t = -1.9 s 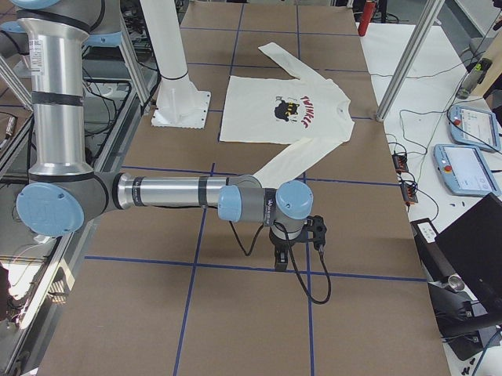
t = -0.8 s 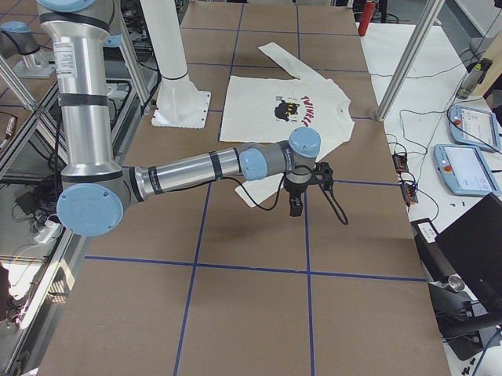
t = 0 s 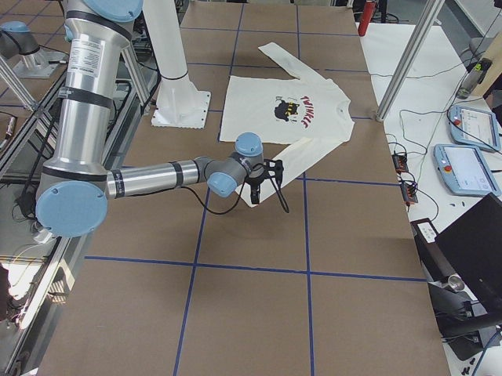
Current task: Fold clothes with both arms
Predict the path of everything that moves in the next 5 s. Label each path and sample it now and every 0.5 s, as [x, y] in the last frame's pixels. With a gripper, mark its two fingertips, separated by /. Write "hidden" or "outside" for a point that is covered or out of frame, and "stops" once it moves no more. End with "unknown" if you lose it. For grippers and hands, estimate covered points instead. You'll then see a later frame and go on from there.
robot's right gripper: [258, 181]/[257, 201] [252, 180]/[250, 198] [249, 184]/[247, 203] [249, 190]/[246, 208] [246, 194]/[245, 204] [245, 195]/[245, 196] [258, 179]/[258, 179] [292, 148]/[292, 148] [323, 120]/[323, 120] [336, 87]/[336, 87] [321, 70]/[321, 70]

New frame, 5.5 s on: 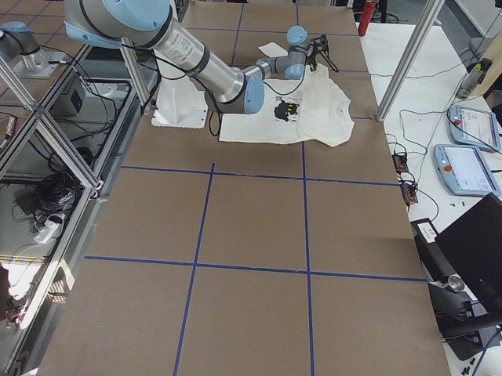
robot's left gripper: outside/[294, 2] outside/[294, 2] outside/[294, 5] [292, 9]/[292, 14] [276, 22]/[279, 27] [264, 36]/[269, 42] [264, 39]/[269, 45] [267, 40]/[271, 47] stops
robot's right gripper: [315, 66]/[315, 66] [310, 56]/[312, 64] [307, 56]/[309, 71] [309, 75]/[309, 89] [307, 106]/[308, 121] [293, 130]/[294, 146] [289, 134]/[290, 150] stops

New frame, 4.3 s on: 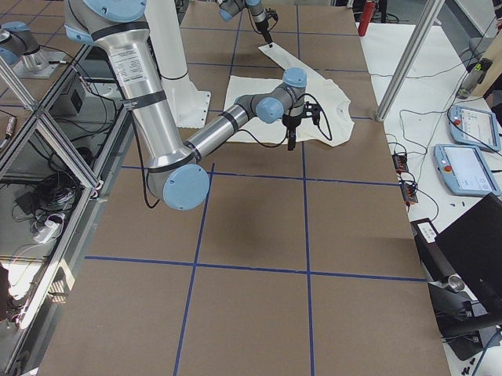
robot's left gripper: [267, 41]/[271, 47] [267, 42]/[271, 47] [267, 43]/[270, 47] [267, 43]/[270, 48] [268, 46]/[269, 46] [269, 45]/[269, 45] [279, 48]/[279, 48] [314, 53]/[314, 53] [335, 58]/[335, 58] [329, 81]/[329, 81] [329, 92]/[329, 93]
robot's right gripper: [289, 134]/[290, 150] [289, 133]/[290, 150] [289, 133]/[290, 149] [289, 134]/[290, 150] [289, 134]/[290, 150] [289, 134]/[290, 150] [281, 138]/[282, 155] [274, 142]/[272, 159] stops

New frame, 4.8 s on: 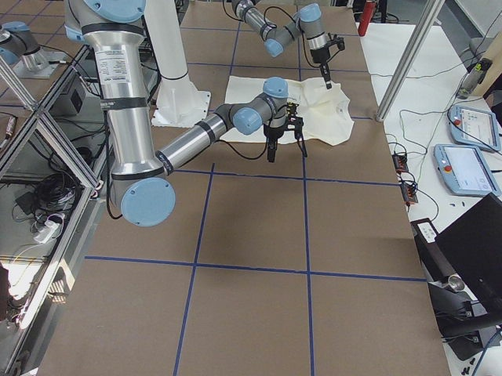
robot's left gripper: [329, 88]/[329, 88] [325, 100]/[325, 100] [318, 113]/[319, 115] [318, 107]/[319, 115] [304, 92]/[304, 100] [284, 65]/[281, 71] [277, 55]/[275, 62] stops
robot's right gripper: [274, 144]/[272, 161] [274, 147]/[271, 164] [274, 148]/[272, 165] [276, 147]/[274, 164] [270, 138]/[267, 154] [250, 128]/[246, 142] [233, 128]/[229, 142] [230, 132]/[226, 146] [228, 134]/[225, 145] [225, 137]/[223, 144] [223, 139]/[222, 142]

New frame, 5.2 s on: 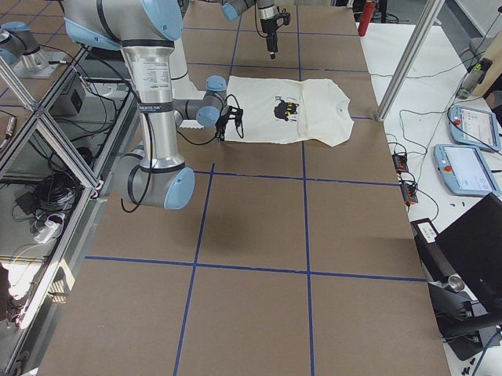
white long-sleeved printed shirt: [286, 111] [287, 111] [287, 110] [288, 110] [288, 110] [288, 110] [287, 110] [287, 110] [286, 110] [273, 107] [266, 106]
robot's left gripper: [276, 53]/[274, 59] [269, 54]/[268, 60] [247, 66]/[250, 73] [235, 73]/[238, 80] [233, 74]/[235, 82] [233, 76]/[235, 81] [232, 77]/[233, 80] [231, 79]/[231, 79] [230, 75]/[230, 75] [220, 63]/[220, 63] [204, 55]/[204, 55]
robot's right gripper: [223, 140]/[222, 140] [224, 136]/[224, 136] [227, 133]/[227, 133] [228, 132]/[228, 133] [228, 132]/[228, 132] [229, 132]/[229, 132] [229, 132]/[229, 133] [230, 133]/[230, 133] [227, 130]/[227, 130] [213, 125]/[213, 125] [200, 120]/[200, 121]

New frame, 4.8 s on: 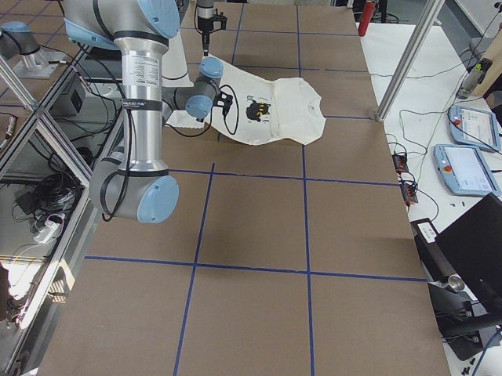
white long-sleeved printed shirt: [265, 106] [268, 107] [272, 107] [278, 108] [282, 108] [284, 108] stops
robot's left gripper: [207, 56]/[207, 56] [207, 53]/[207, 54] [229, 53]/[229, 53] [260, 55]/[260, 55] [281, 56]/[281, 56] [295, 67]/[295, 67] [298, 71]/[298, 71] [300, 71]/[300, 72] [301, 66]/[303, 71] [300, 54]/[302, 62] [297, 49]/[299, 56]
robot's right gripper: [202, 120]/[202, 121] [213, 121]/[212, 122] [250, 119]/[250, 120] [275, 120]/[275, 121] [294, 121]/[294, 122] [308, 133]/[308, 133] [310, 136]/[309, 136] [310, 134]/[310, 135] [309, 127]/[307, 137] [290, 123]/[287, 139] [273, 128]/[269, 143]

